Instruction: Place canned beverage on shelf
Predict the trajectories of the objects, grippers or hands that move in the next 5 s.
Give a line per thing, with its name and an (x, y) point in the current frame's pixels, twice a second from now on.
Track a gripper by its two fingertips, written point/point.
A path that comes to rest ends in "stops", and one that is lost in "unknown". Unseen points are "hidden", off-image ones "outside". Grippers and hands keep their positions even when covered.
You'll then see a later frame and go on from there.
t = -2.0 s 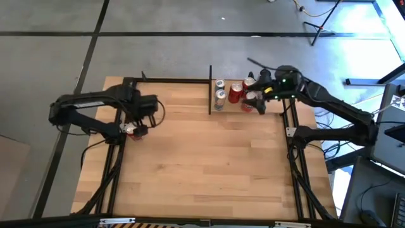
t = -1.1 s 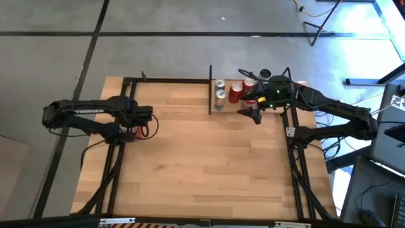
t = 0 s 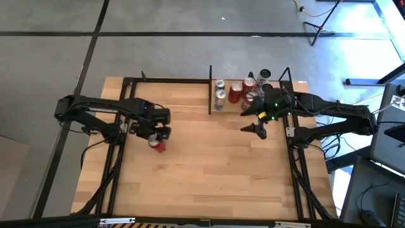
red soda can: (157, 144) (166, 151) (169, 153) (170, 153) (170, 153) (170, 153) (171, 151) (183, 144) (210, 133) (229, 113) (230, 107)
robot's left gripper: (148, 139)/(158, 140) (159, 147)/(170, 148) (163, 146)/(175, 151) (153, 150)/(157, 162) (160, 152)/(161, 165) (160, 152)/(161, 164) (160, 152)/(160, 164) (159, 161)/(157, 173) (158, 162)/(156, 174) (160, 158)/(160, 170) (162, 155)/(163, 166)
robot's right gripper: (241, 129)/(241, 116) (243, 138)/(242, 124) (241, 138)/(241, 124) (211, 153)/(213, 140) (176, 156)/(180, 142) (162, 154)/(168, 141) (165, 153)/(169, 141) (173, 146)/(177, 135) (202, 135)/(207, 124) (225, 114)/(231, 106) (228, 104)/(234, 96)

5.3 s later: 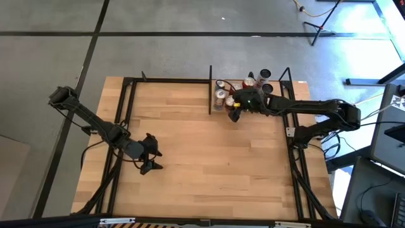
robot's left gripper: (162, 156)/(163, 167) (162, 156)/(163, 168) (162, 156)/(163, 168) (162, 157)/(163, 168) (170, 156)/(170, 165) (176, 133)/(176, 135) (166, 120)/(166, 121) (167, 129)/(167, 129) (164, 130)/(164, 131) (164, 135)/(164, 135) (160, 133)/(160, 134)
robot's right gripper: (226, 104)/(232, 97) (228, 101)/(233, 94) (228, 102)/(235, 92) (228, 101)/(235, 90) (221, 105)/(226, 94) (222, 129)/(222, 129) (250, 130)/(250, 128) (261, 134)/(260, 132) (258, 132)/(258, 131) (254, 134)/(254, 132) (254, 134)/(254, 133)

